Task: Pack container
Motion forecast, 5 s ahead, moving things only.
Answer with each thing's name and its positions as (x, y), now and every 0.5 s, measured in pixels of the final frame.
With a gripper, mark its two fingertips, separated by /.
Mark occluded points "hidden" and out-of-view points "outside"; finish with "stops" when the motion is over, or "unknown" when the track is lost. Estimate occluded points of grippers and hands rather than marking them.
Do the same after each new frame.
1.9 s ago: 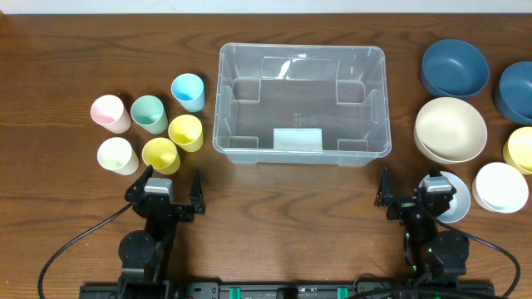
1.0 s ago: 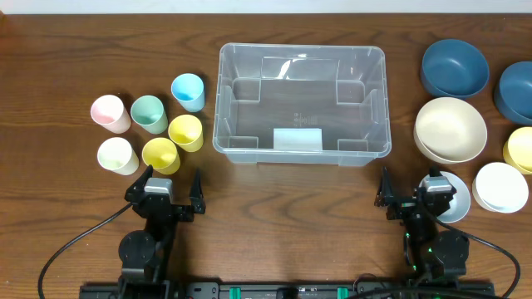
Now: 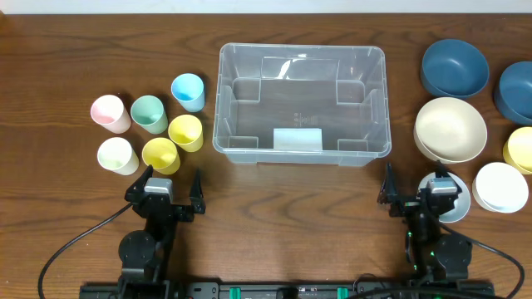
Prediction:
large cream bowl: (450, 130) (450, 130) (450, 130) (450, 130) (450, 130) (450, 130) (450, 131) (450, 133) (454, 144) (457, 145) (474, 97)
robot's right gripper: (388, 164)/(434, 162) (419, 180)/(477, 176) (444, 152)/(510, 154) (427, 118)/(484, 121) (446, 107)/(483, 123) (414, 129)/(441, 137) (409, 135)/(426, 138) (415, 141)/(425, 142) (423, 143)/(423, 143) (426, 138)/(426, 138) (443, 88)/(443, 88)

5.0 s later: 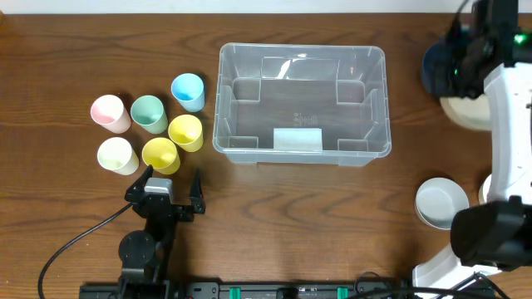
large cream bowl: (474, 97) (337, 47) (331, 75) (336, 78) (341, 81) (338, 88) stops
clear plastic container: (302, 105) (302, 105) (303, 103) (304, 102) (305, 100) (309, 98) stops
robot's right gripper: (443, 88)/(443, 88) (309, 60)/(309, 60) (298, 89)/(298, 89) (307, 86)/(307, 86) (309, 97)/(309, 97) (307, 100)/(313, 97) (309, 102)/(326, 93) (323, 61)/(351, 51) (424, 47)/(453, 49) (427, 70)/(451, 72) (424, 82)/(439, 83)

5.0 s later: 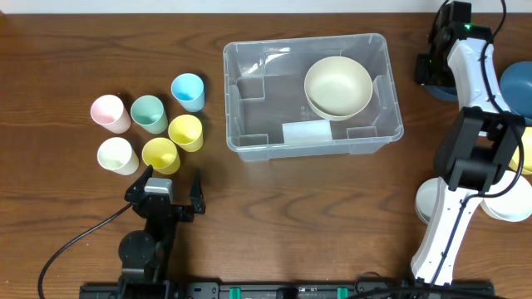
dark blue bowl: (455, 70) (462, 89) (456, 86) (412, 83) (368, 79) (341, 78) (340, 82) stops
robot's right gripper: (424, 82)/(439, 83) (431, 84)/(431, 84) (438, 71)/(438, 71) (384, 36)/(384, 36) (317, 75)/(317, 75) (309, 84)/(309, 84) (308, 91)/(308, 91) (303, 93)/(318, 87) (364, 36)/(392, 30) (494, 56)/(524, 66) (512, 85)/outside

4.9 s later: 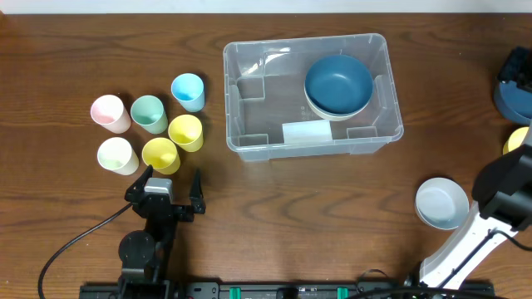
dark blue bowl: (527, 93) (527, 93) (526, 96) (525, 101) (508, 102) (477, 74) (441, 42) (375, 51) (343, 73) (341, 78) (341, 79)
small yellow bowl: (528, 150) (528, 150) (528, 152) (528, 156) (528, 163) stops
robot's right gripper: (510, 80)/outside (506, 94)/(530, 103) (495, 98)/(518, 104) (494, 105)/(505, 108) (484, 105)/(487, 105) (434, 74)/(434, 74) (423, 32)/(423, 32) (320, 62)/(320, 62) (313, 92)/(313, 92) (308, 92)/(308, 92) (306, 96)/(324, 87)

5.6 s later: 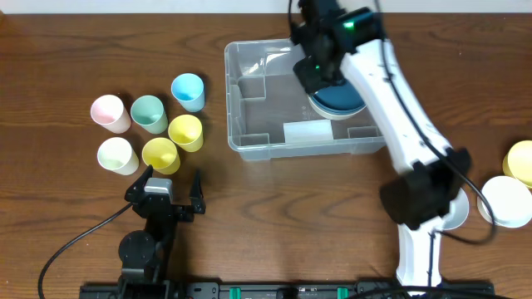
small light grey bowl: (441, 203) (441, 203) (441, 203) (441, 203) (441, 203) (443, 205) (444, 212) (452, 195) (453, 132) (371, 75) (293, 72)
robot's right gripper: (307, 85)/(329, 73) (407, 80)/(439, 79) (435, 117)/(463, 123) (427, 170)/(454, 180) (408, 185)/(429, 197) (414, 193)/(425, 200) (423, 199)/(423, 199) (429, 186)/(429, 186) (458, 132)/(458, 132) (343, 74)/(343, 74) (249, 94)/(249, 94)

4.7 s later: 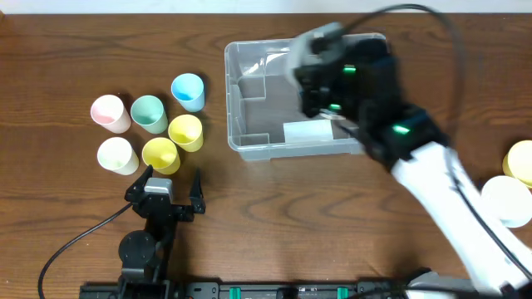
small light grey bowl: (317, 56) (277, 83) (276, 84) (278, 82) (274, 90) stops
robot's right gripper: (289, 72)/(289, 72) (254, 100)/(254, 100) (257, 96)/(257, 96) (260, 93)/(265, 90) (258, 95)/(270, 89) (297, 64)/(326, 56) (427, 93)/(458, 103) (473, 138)/(498, 156) (479, 177)/(499, 199) (475, 176)/(492, 196) (472, 177)/(488, 192)

